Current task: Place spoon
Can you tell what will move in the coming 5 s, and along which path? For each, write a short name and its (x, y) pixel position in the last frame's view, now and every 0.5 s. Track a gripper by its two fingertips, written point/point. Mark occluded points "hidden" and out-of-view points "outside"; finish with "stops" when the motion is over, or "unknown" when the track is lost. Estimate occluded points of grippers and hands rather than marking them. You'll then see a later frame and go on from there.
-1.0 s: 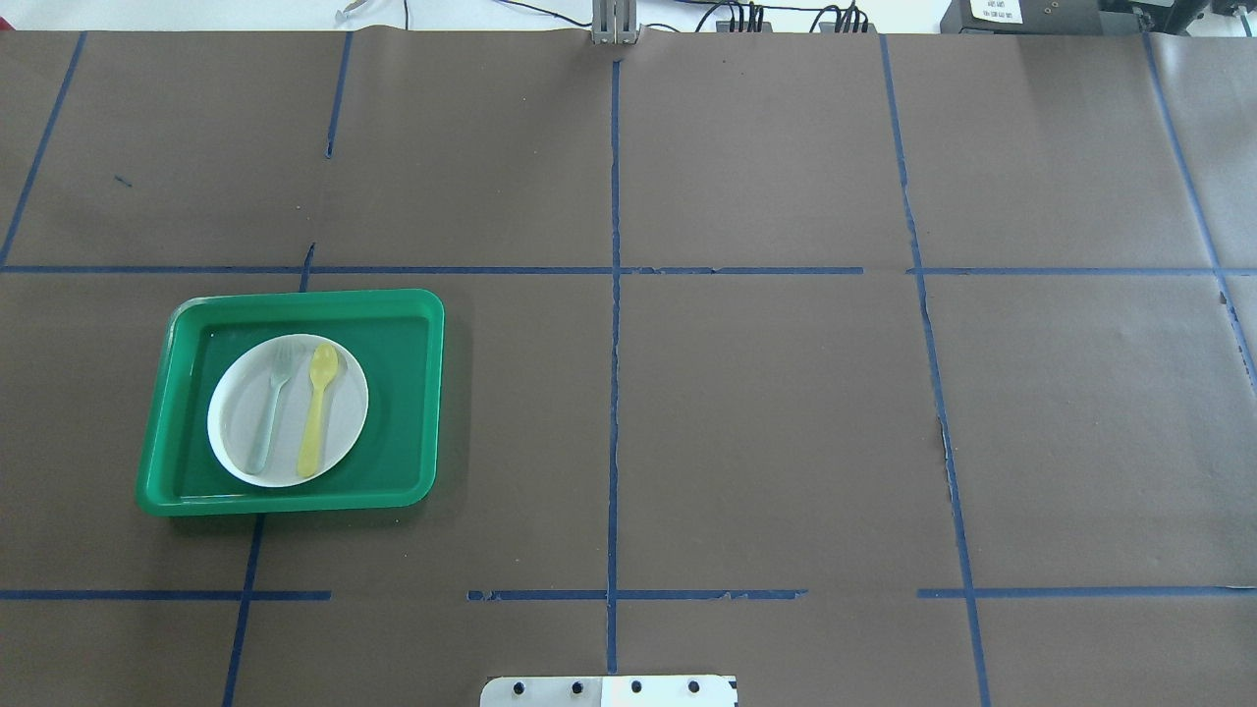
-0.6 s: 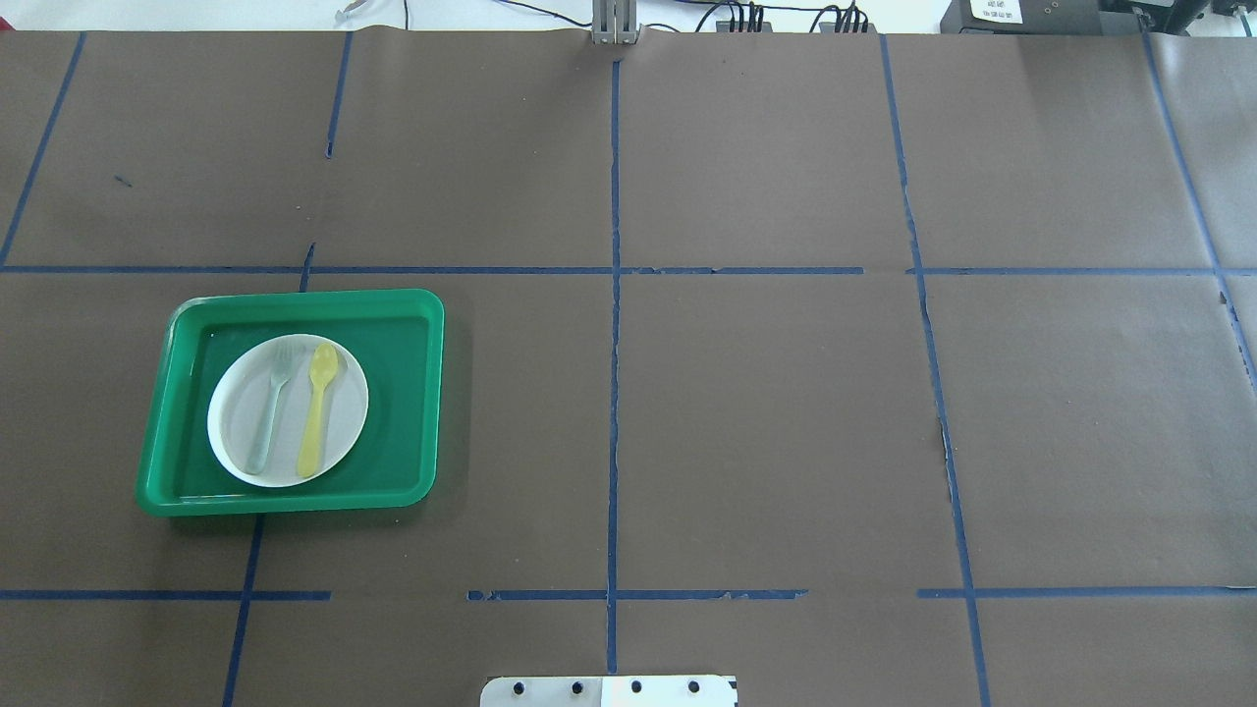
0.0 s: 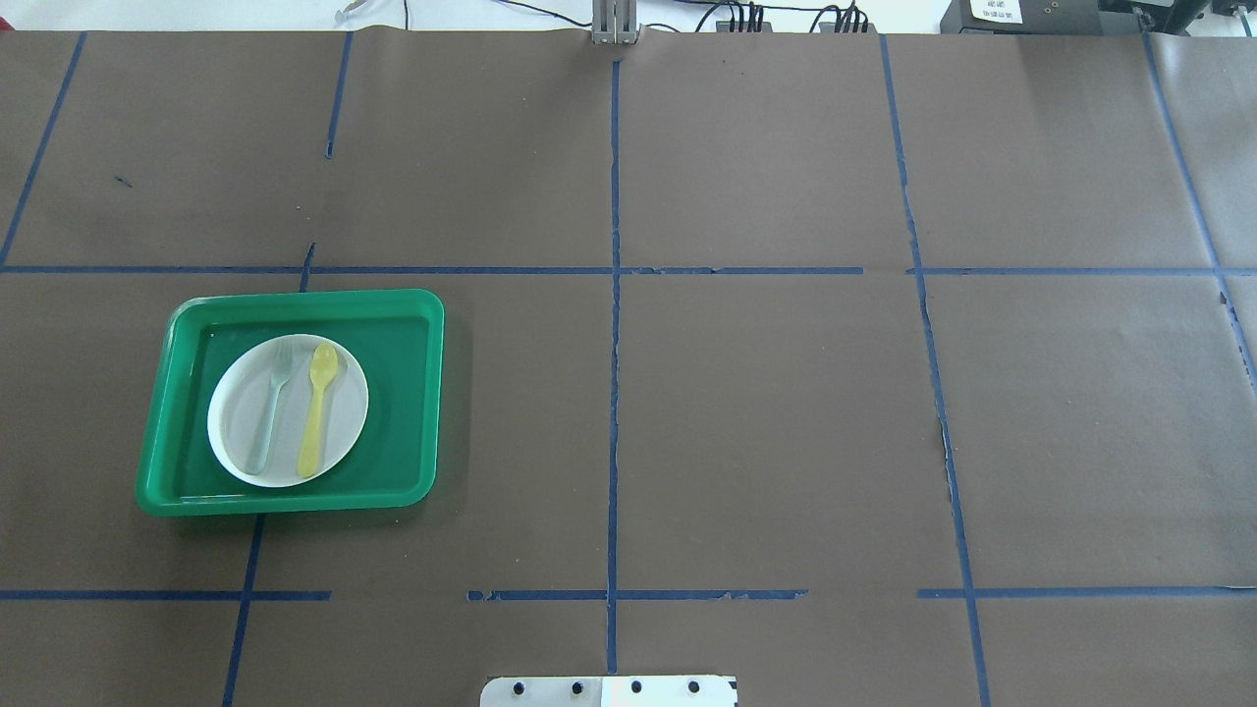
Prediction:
yellow plastic spoon: (316, 407) (316, 407) (316, 407) (316, 407) (316, 407) (316, 407) (316, 407) (319, 397) (349, 388) (383, 392) (395, 401)
robot's left gripper: outside outside (128, 329)/(205, 329) (263, 369)/(326, 367) (290, 392)/(336, 391) (295, 402)/(337, 401) (313, 405)/(324, 404) (312, 397)/(323, 397) (358, 379)/(369, 378) (383, 390)/(394, 390) (353, 386)/(411, 383)

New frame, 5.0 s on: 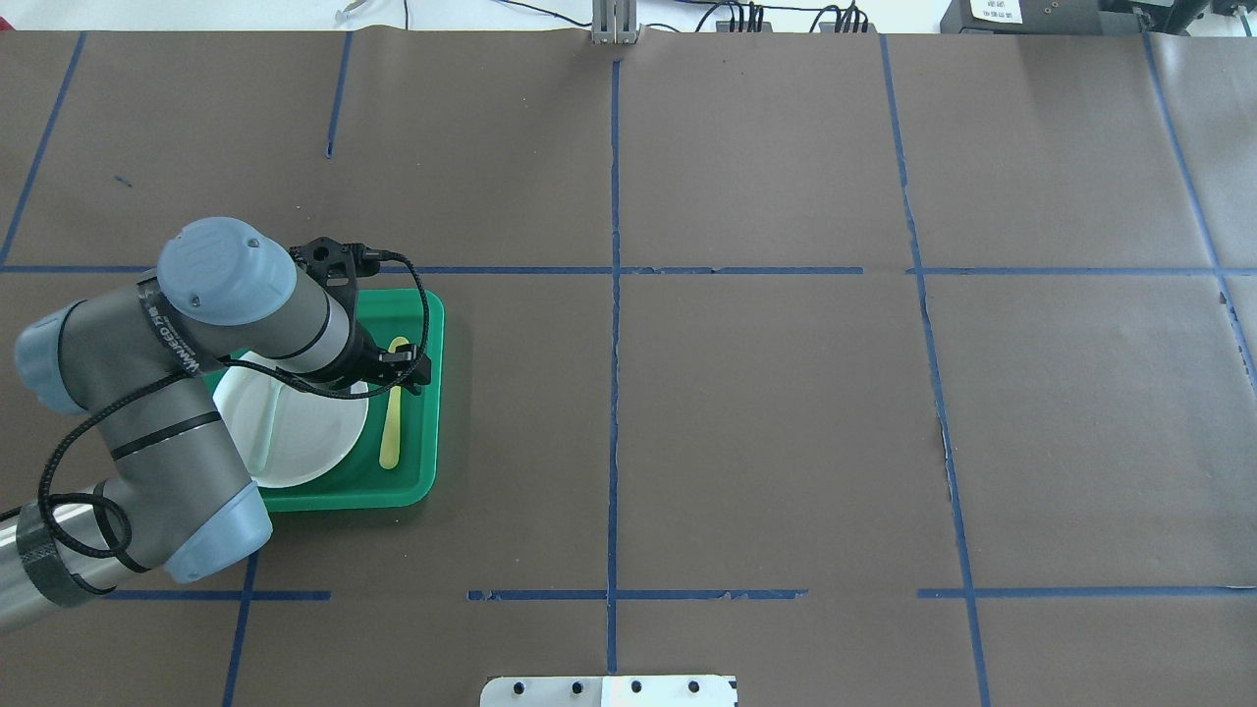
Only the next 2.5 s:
robot's left gripper: (357, 388)/(410, 386) (183, 286)/(264, 292) outside outside stops

